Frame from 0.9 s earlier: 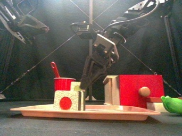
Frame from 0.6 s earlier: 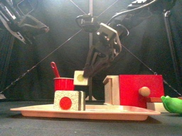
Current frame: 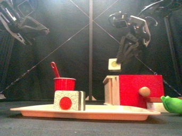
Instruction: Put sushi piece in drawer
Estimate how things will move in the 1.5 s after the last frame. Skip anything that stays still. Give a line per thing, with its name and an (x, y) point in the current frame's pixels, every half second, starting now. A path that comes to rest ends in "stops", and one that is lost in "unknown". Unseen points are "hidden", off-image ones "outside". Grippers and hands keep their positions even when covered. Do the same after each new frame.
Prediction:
sushi piece with green center: (115, 64) (127, 76) hidden hidden
robot's right gripper: (123, 56) (135, 66) (134, 71) (134, 72)

